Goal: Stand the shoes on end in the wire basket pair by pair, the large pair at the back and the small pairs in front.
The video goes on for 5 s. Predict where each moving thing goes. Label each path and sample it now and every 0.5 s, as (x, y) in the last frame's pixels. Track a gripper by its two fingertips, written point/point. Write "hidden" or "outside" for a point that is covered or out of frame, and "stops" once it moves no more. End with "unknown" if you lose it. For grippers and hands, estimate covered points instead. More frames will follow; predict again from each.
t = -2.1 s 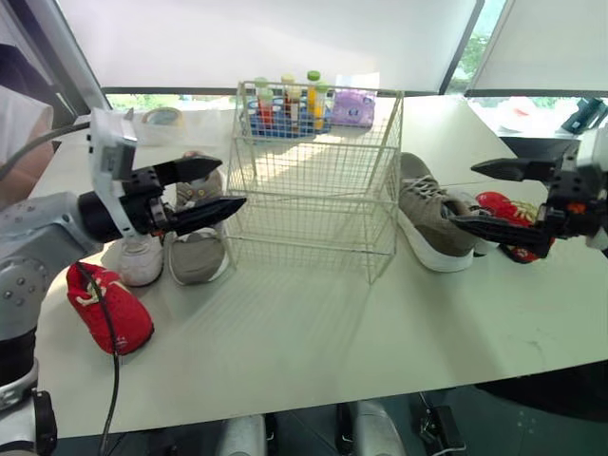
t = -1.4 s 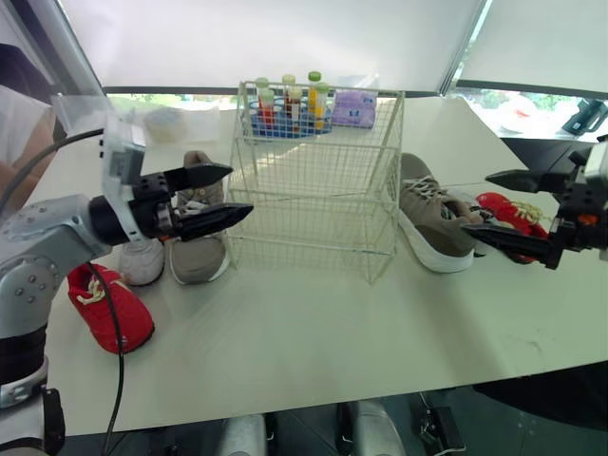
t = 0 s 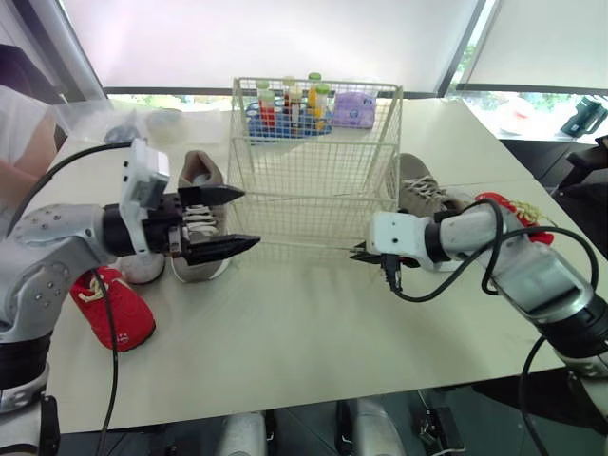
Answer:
large grey sneaker: (430, 214) (430, 214) (430, 214) (430, 214) (430, 214) (430, 214) (430, 214) (431, 206) (415, 183) (371, 155) (327, 127)
left gripper: (245, 193)/(261, 238) (246, 180)/(264, 226) (245, 176)/(265, 223) (249, 177)/(269, 223) (256, 178)/(274, 224) (268, 178)/(282, 225) (269, 178)/(283, 225) (268, 178)/(284, 225) (262, 167)/(278, 207) (248, 142)/(261, 167) (233, 117)/(245, 126)
right gripper: (353, 247)/(349, 256) (366, 237)/(364, 248) (367, 234)/(363, 245) (360, 218)/(361, 250) (384, 208)/(380, 243) (452, 207)/(431, 215) (466, 212)/(441, 226) (464, 212)/(449, 224) (457, 190)/(448, 200) (434, 155)/(426, 170) (410, 119)/(405, 140)

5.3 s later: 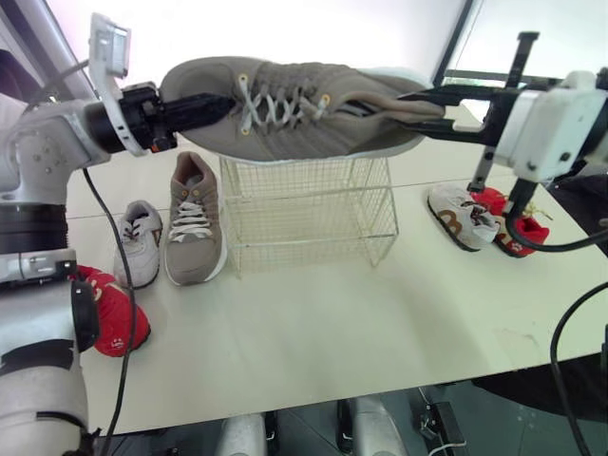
large grey sneaker: (300, 110) (309, 87) (340, 53) (333, 48) (322, 52) (326, 50) (339, 36) (359, 38) (348, 74) (333, 107) (338, 108)
left gripper: (224, 103)/(236, 102) (225, 94)/(235, 92) (240, 74)/(251, 70) (238, 76)/(248, 73) (234, 86)/(243, 83) (231, 99)/(243, 99) (225, 113)/(244, 121) (217, 118)/(238, 132) (219, 116)/(242, 130) (222, 114)/(246, 128) (159, 117)/(193, 126)
right gripper: (396, 98)/(392, 123) (486, 93)/(461, 125) (414, 97)/(389, 114) (392, 66)/(375, 68) (391, 38)/(379, 32) (393, 25)/(379, 20) (406, 4)/(389, 3) (409, 0)/(391, 0) (380, 35)/(362, 67) (374, 54)/(356, 105) (390, 53)/(372, 118)

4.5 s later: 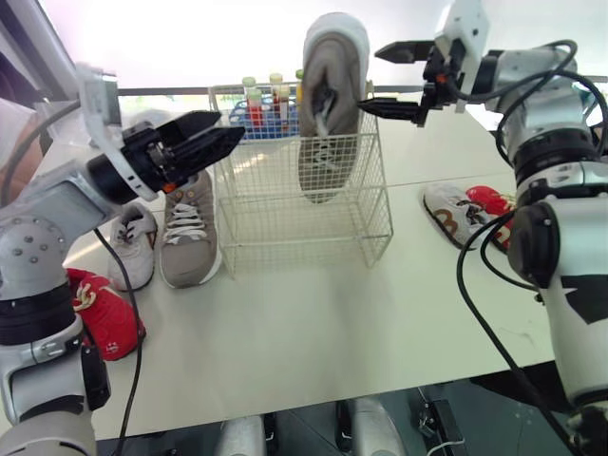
large grey sneaker: (333, 107) (338, 108) (344, 108) (348, 108) (348, 108) (350, 108) (353, 107) (353, 107) (353, 107) (350, 117) (351, 116)
large grey sneaker: (192, 221) (195, 219) (197, 218) (197, 217) (185, 172) (171, 64) (215, 5) (274, 28) (279, 74) (279, 107) (275, 113)
small white shoe: (135, 247) (138, 245) (141, 243) (141, 243) (141, 243) (141, 243) hidden (143, 238) (143, 238) (148, 243) (148, 243)
left gripper: (222, 114)/(246, 128) (159, 117)/(193, 126) (145, 139)/(172, 142) (181, 173)/(191, 171) (156, 133)/(171, 131) (117, 63)/(135, 59) outside (241, 0)/(262, 0) (250, 0)/(266, 14) (224, 41)/(283, 76) (221, 75)/(272, 104)
right gripper: (374, 54)/(356, 105) (390, 53)/(372, 118) (393, 54)/(371, 131) (384, 52)/(356, 136) (383, 50)/(352, 132) (378, 56)/(347, 136) (375, 55)/(344, 135) (376, 51)/(343, 133) (378, 47)/(344, 129) (377, 47)/(344, 128) (378, 57)/(345, 135)

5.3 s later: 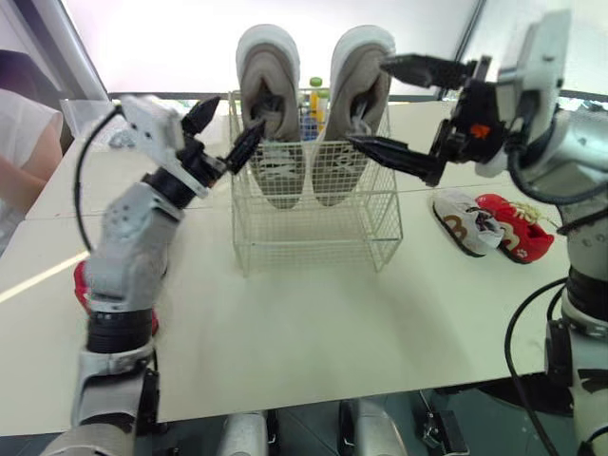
small white shoe: (466, 221) (466, 221) (466, 221) (465, 218) (463, 212) (392, 161) (321, 111) (302, 110) (295, 87) (303, 53) (304, 53)
left gripper: (219, 96)/(265, 121) (260, 135)/(277, 163) (266, 159)/(286, 192) (270, 166)/(291, 200) (272, 161)/(295, 195) (259, 122)/(282, 145) (246, 84)/(269, 95) (250, 103)/(269, 106) (245, 90)/(258, 88) (252, 65)/(263, 61) (256, 65)/(267, 60)
right gripper: (379, 64)/(346, 139) (496, 156)/(452, 184) (486, 203)/(460, 224) (483, 217)/(465, 233) (483, 211)/(469, 221) (434, 161)/(425, 178) (386, 112)/(381, 134) (380, 101)/(372, 133) (421, 67)/(394, 118) (363, 68)/(346, 63) (351, 40)/(337, 36)

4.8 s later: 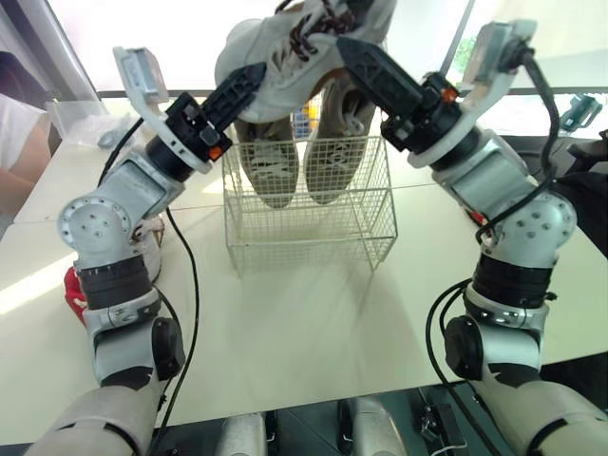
small white shoe: (304, 54) (304, 50) (320, 84) (340, 129) (347, 155) (345, 167) (342, 180) stops
small white shoe: (139, 244) (139, 244) (139, 244) (139, 244) (139, 244) (139, 244) (139, 244) (139, 244) (139, 243) (148, 156) (172, 84)
left gripper: (256, 67)/(266, 63) (257, 62)/(268, 57) (246, 107)/(260, 106) (235, 114)/(254, 118) (218, 122)/(241, 129) (197, 131)/(224, 139) (176, 141)/(207, 149) (132, 191)/(143, 195) (130, 214)/(137, 219) (121, 118)/(136, 119) (128, 37)/(149, 35)
right gripper: (351, 44)/(336, 39) (350, 34)/(338, 30) (356, 58)/(342, 68) (371, 100)/(361, 117) (378, 111)/(369, 141) (381, 100)/(369, 148) (385, 90)/(370, 155) (339, 120)/(336, 194) (334, 124)/(330, 199) (342, 117)/(333, 191) (343, 114)/(333, 186)

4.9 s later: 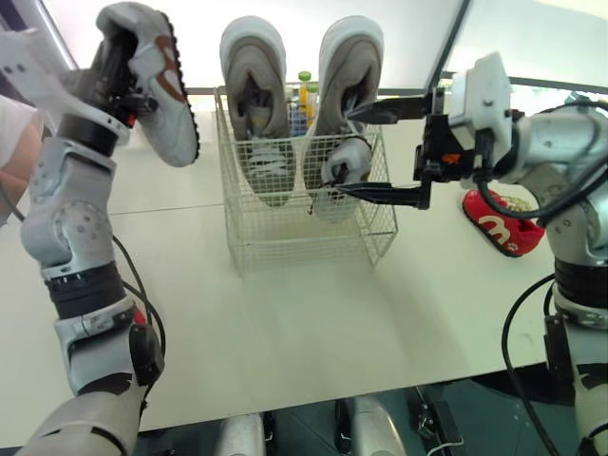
large grey sneaker: (258, 111) (272, 110) (272, 110) (267, 111) (262, 111) (257, 112) stops
small white shoe: (155, 83) (238, 88) (283, 118) (281, 139) (279, 160) (276, 181) stops
left gripper: (109, 37)/(130, 34) (201, 36)/(225, 38) (258, 74)/(271, 96) (245, 98)/(271, 120) (232, 123)/(271, 143) (219, 147)/(272, 167) (213, 153)/(258, 171) (224, 161)/(250, 190) (265, 185)/(275, 224) (267, 191)/(282, 229) (270, 192)/(287, 230)
right gripper: (345, 115)/(333, 187) (337, 108)/(330, 180) (334, 113)/(327, 185) (333, 110)/(326, 183) (332, 106)/(326, 181) (332, 103)/(326, 179) (330, 97)/(322, 173) (439, 97)/(407, 148) (532, 180)/(494, 197) (548, 214)/(516, 222) (523, 222)/(491, 236)

